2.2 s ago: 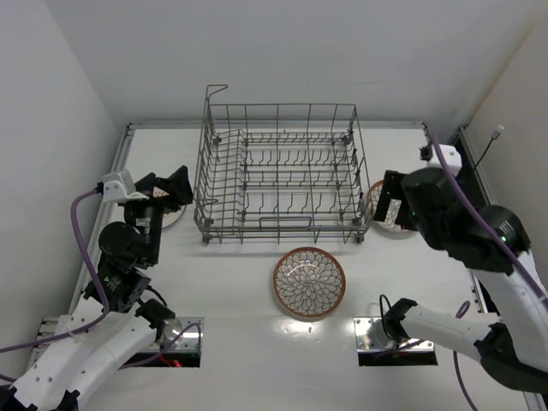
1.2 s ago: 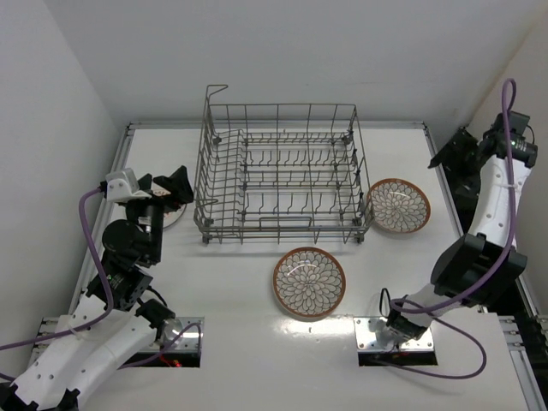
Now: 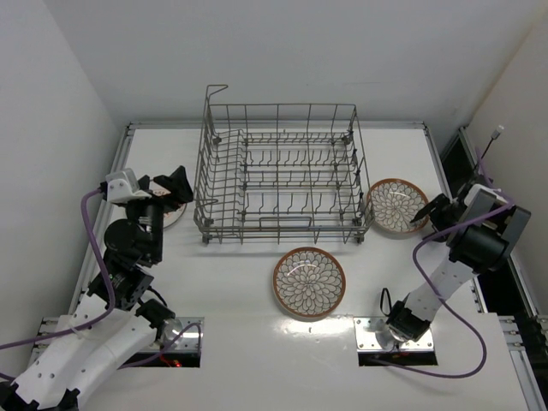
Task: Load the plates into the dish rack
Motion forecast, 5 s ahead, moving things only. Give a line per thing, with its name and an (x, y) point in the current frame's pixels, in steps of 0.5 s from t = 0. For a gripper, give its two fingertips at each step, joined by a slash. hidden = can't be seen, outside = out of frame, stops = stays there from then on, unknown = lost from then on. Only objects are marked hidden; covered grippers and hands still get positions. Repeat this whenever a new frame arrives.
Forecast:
brown-rimmed floral plate: (398, 205) (402, 200) (423, 170) (408, 153) (367, 156) (357, 162) (347, 170) (344, 178) stops
right gripper: (410, 222)/(423, 238) (415, 214)/(421, 220) (435, 188)/(439, 193) (418, 169)/(423, 174) (374, 165)/(379, 168) (350, 163)/(357, 165) (338, 170)/(345, 171) (339, 169)/(352, 167) (348, 157)/(374, 151) (342, 195)/(369, 197) (328, 250)/(352, 265)

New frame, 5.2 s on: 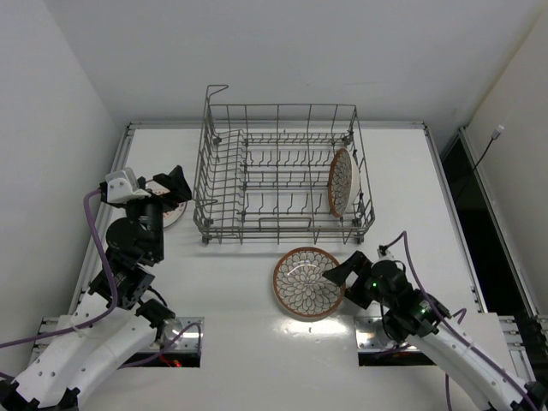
brown-rimmed floral plate: (309, 283) (303, 280) (298, 277) (305, 278) (330, 270) (357, 220) (338, 174) (328, 162) (336, 158) (333, 169) (331, 172)
right gripper: (322, 274)/(344, 294) (321, 279)/(337, 294) (324, 286)/(330, 291) (332, 289)/(336, 293) (360, 271)/(364, 276) (389, 226)/(393, 232) (355, 178)/(361, 181) (329, 160)/(335, 162) (332, 156)/(339, 157) (331, 158)/(338, 157) (332, 160)/(341, 158)

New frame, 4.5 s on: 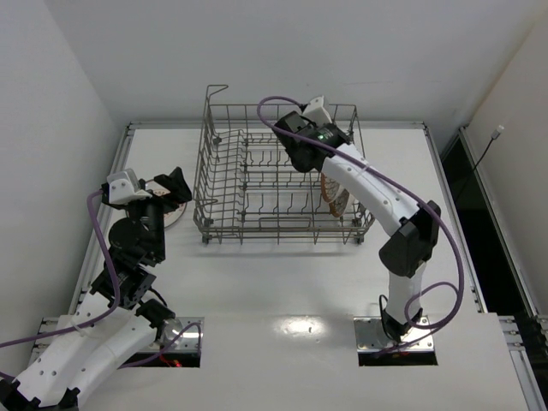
brown-rimmed floral plate: (333, 169) (331, 172) (329, 180) stops
white plate with orange sunburst: (157, 204) (157, 204) (157, 204) (157, 204) (157, 204) (157, 204) (157, 204) (157, 204) (157, 204) (164, 194) (157, 190)
left gripper: (141, 179)/(179, 167) (141, 179)/(179, 167) (141, 179)/(179, 167) (141, 179)/(179, 167) (135, 183)/(174, 167) (122, 201)/(167, 170) (141, 215)/(155, 190) (157, 234)/(164, 205) (168, 232)/(169, 206) (173, 222)/(175, 218) (164, 215)/(168, 211)
right gripper: (331, 158)/(338, 157) (332, 160)/(341, 158) (326, 173)/(336, 169) (325, 180)/(341, 170) (348, 179)/(374, 167) (325, 249)/(349, 251) (332, 248)/(367, 266) (333, 260)/(369, 277) (339, 264)/(377, 283) (349, 265)/(388, 284) (353, 266)/(393, 287)

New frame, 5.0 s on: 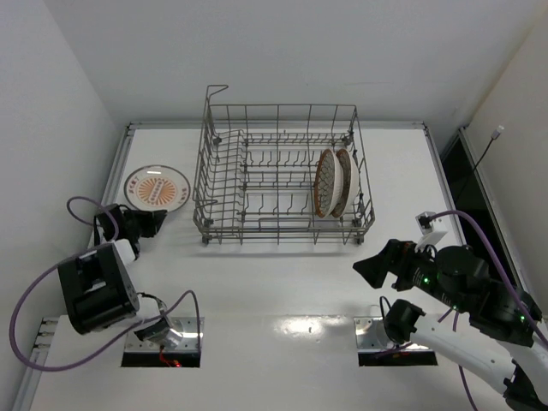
white plate with orange sunburst: (157, 189) (142, 161) (170, 129) (235, 142) (268, 156) (289, 165) (310, 168) (338, 170) (334, 165) (323, 177) (319, 182)
left gripper: (164, 214)/(167, 211) (153, 191)/(157, 188) (175, 169)/(179, 166) (224, 183)/(229, 181) (248, 193)/(252, 191) (266, 201)/(271, 199) (236, 193)/(249, 187) (164, 174)/(189, 165) (139, 180)/(167, 170) (135, 179)/(165, 169) (133, 179)/(163, 169)
right gripper: (353, 266)/(393, 287) (353, 267)/(393, 287) (350, 254)/(391, 278) (308, 206)/(345, 225) (299, 181)/(323, 194) (301, 173)/(311, 178) (319, 175)/(325, 180) (345, 179)/(351, 184) (336, 178)/(342, 181) (318, 180)/(324, 181) (309, 186)/(321, 187)

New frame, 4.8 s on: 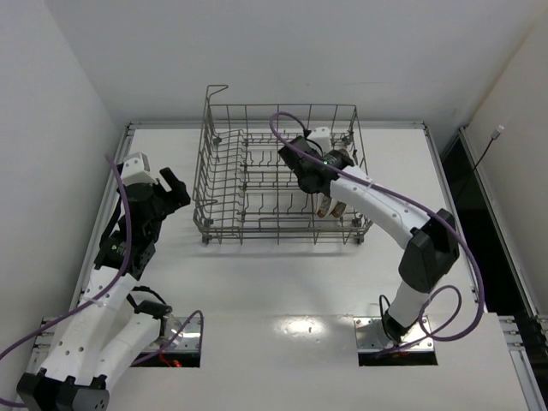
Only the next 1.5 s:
right gripper: (314, 182)/(321, 183) (300, 192)/(321, 192) (301, 182)/(325, 182) (338, 216)/(363, 218)

